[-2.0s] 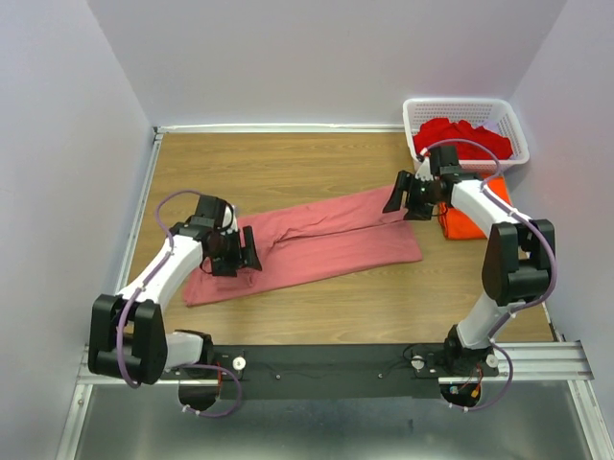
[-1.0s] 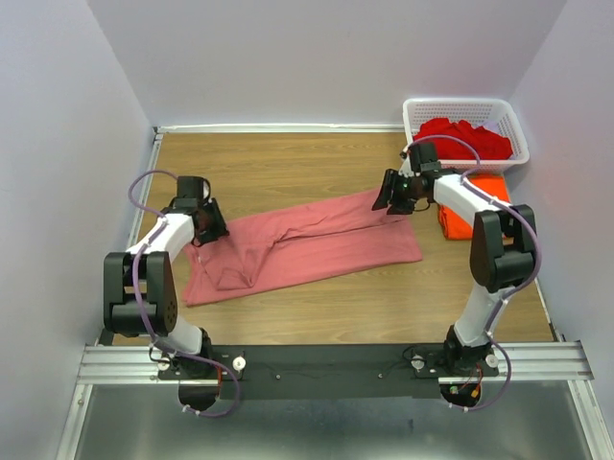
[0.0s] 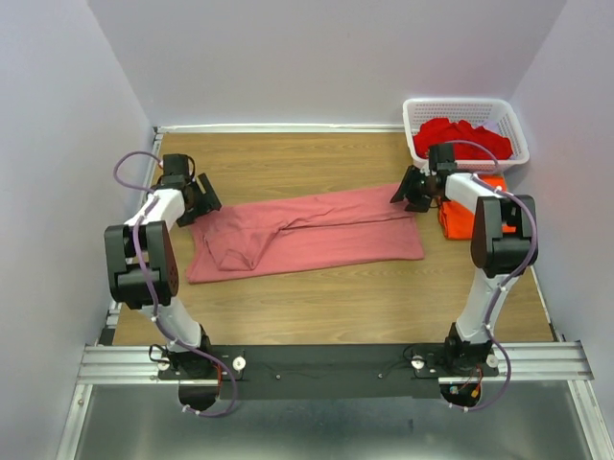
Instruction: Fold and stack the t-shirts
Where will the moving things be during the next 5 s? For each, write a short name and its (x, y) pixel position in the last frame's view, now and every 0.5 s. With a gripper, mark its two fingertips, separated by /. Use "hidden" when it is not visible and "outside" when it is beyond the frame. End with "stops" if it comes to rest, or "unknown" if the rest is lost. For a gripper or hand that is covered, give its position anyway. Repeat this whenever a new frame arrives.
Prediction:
robot's left gripper: (195, 220)/(218, 208) (244, 223)/(270, 223) (271, 236)/(295, 242) (273, 229)/(297, 235) (228, 249)/(249, 243) (215, 248)/(234, 240) (217, 255)/(236, 248) (220, 253)/(235, 248) (223, 254)/(234, 250) (226, 254)/(226, 254) (215, 257)/(215, 257)
robot's right gripper: (392, 201)/(405, 208) (373, 204)/(393, 210) (368, 210)/(387, 215) (341, 219)/(359, 218) (305, 232)/(316, 228) (288, 235)/(294, 232) (279, 245)/(283, 242) (278, 248)/(281, 246) stops

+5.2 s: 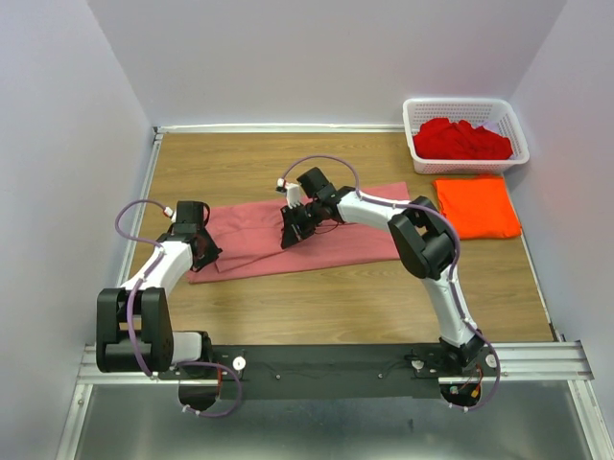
pink t-shirt: (304, 234) (304, 234) (304, 234) (304, 234) (304, 234) (306, 232) (294, 246) (293, 247) (293, 246) (293, 244) (300, 240)
robot's left gripper: (213, 258)/(213, 258) (214, 260)/(214, 260) (213, 257)/(214, 257) (200, 252)/(219, 240) (210, 237)/(228, 227) (208, 216)/(228, 209) (216, 176)/(239, 171) (213, 150)/(238, 143) (250, 191)/(269, 187) (263, 183)/(280, 181) (297, 171)/(317, 172)
robot's right gripper: (282, 247)/(282, 247) (279, 239)/(279, 239) (281, 237)/(283, 236) (300, 230)/(313, 225) (337, 243)/(357, 238) (336, 256)/(356, 249) (298, 297)/(315, 286) (323, 266)/(343, 254) (340, 273)/(359, 262) (330, 293)/(347, 283) (307, 292)/(327, 285)

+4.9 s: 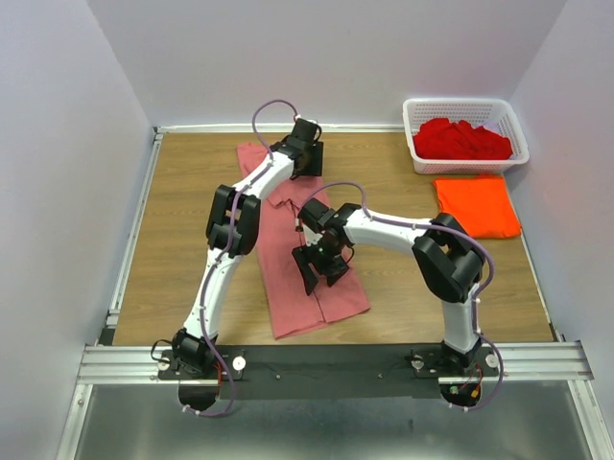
pink t-shirt: (299, 241) (300, 239) (300, 239) (300, 239) (300, 239) (300, 239) (300, 239) (300, 239) (300, 239) (299, 236) (295, 221)
robot's left gripper: (295, 171)/(314, 172) (269, 127)/(298, 128) (202, 158)/(239, 152) (235, 258)/(263, 251) (265, 308)/(289, 303) (265, 326)/(287, 321) (265, 326)/(282, 322) (266, 326)/(278, 324) (271, 326)/(276, 325) (278, 318)/(278, 318) (264, 267)/(264, 267)
robot's right gripper: (308, 293)/(328, 285) (310, 267)/(333, 259) (347, 237)/(377, 234) (358, 283)/(381, 282) (358, 305)/(374, 307) (361, 313)/(367, 313) (364, 313)/(364, 313) (363, 314)/(363, 314) (363, 314)/(363, 314) (357, 298)/(357, 298) (338, 254)/(338, 254)

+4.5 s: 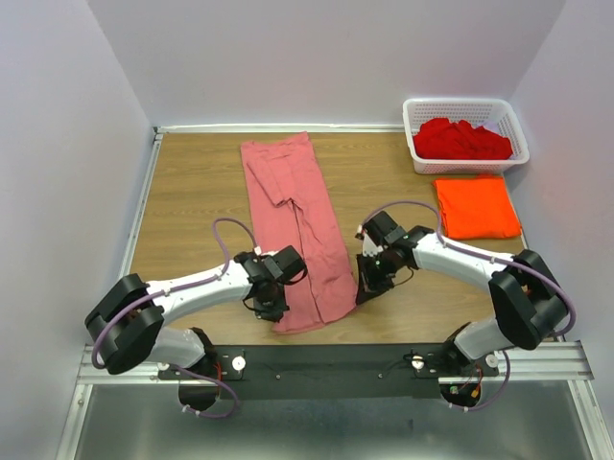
pink t-shirt: (299, 236) (295, 221) (291, 205) (288, 200) stops
robot's left gripper: (277, 320)/(277, 320) (265, 269)/(265, 269) (254, 232)/(254, 232) (247, 221)/(247, 221) (246, 215)/(246, 215) (245, 218)/(245, 218) (232, 208)/(254, 202) (273, 237)/(275, 236) (275, 249)/(278, 248) (276, 250)/(278, 249) (267, 237)/(269, 236)
robot's right gripper: (358, 301)/(358, 301) (339, 256)/(339, 256) (336, 226)/(336, 226) (332, 215)/(332, 215) (330, 213)/(330, 213) (328, 212)/(328, 212) (322, 212)/(335, 208) (305, 214)/(308, 212) (306, 224)/(308, 223) (305, 189)/(309, 188) (290, 199)/(297, 197)

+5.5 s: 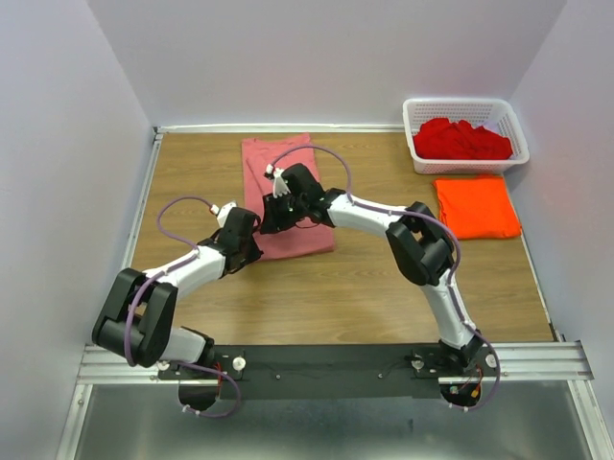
pink t-shirt: (286, 199) (286, 199) (286, 200) (286, 200) (286, 199) (290, 198) (292, 198) (294, 200) (300, 205) (310, 210) (319, 223)
robot's left gripper: (255, 254)/(256, 253) (257, 254)/(257, 254) (256, 258)/(256, 258) (249, 212)/(251, 211) (248, 206)/(248, 206) (235, 195)/(244, 191) (257, 245)/(264, 242) (252, 248)/(259, 244) (263, 210)/(273, 207) (280, 227)/(290, 225) (268, 230)/(288, 227)
robot's right gripper: (261, 231)/(267, 229) (258, 229)/(264, 227) (272, 181)/(281, 180) (292, 180)/(300, 179) (314, 196)/(321, 198) (325, 191)/(331, 192) (314, 241)/(320, 243) (323, 244)/(329, 245) (311, 211)/(320, 210) (326, 229)/(335, 228) (343, 241)/(358, 242)

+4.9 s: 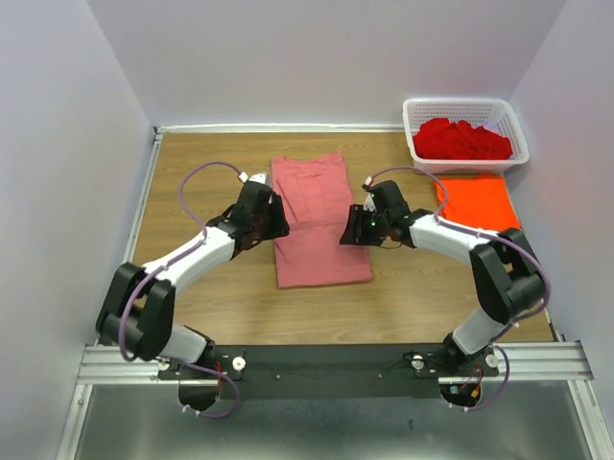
pink t-shirt: (319, 223) (319, 223) (319, 223) (319, 223) (319, 223) (319, 223) (318, 223) (317, 224) (315, 238) (317, 254) (311, 243)
robot's left gripper: (270, 231)/(288, 228) (260, 263)/(287, 261) (260, 268)/(287, 266) (258, 269)/(285, 267) (258, 271)/(285, 270) (259, 276)/(284, 275) (269, 284)/(287, 284) (278, 286)/(288, 285) (287, 302)/(287, 302) (289, 313)/(289, 313) (272, 286)/(272, 286)
robot's right gripper: (341, 241)/(354, 242) (362, 268)/(378, 270) (362, 279)/(376, 281) (364, 280)/(375, 281) (364, 282)/(370, 282) (366, 283)/(366, 283) (366, 283)/(366, 283) (366, 283)/(366, 283) (369, 291)/(369, 291) (382, 286)/(382, 286) (361, 245)/(361, 245)

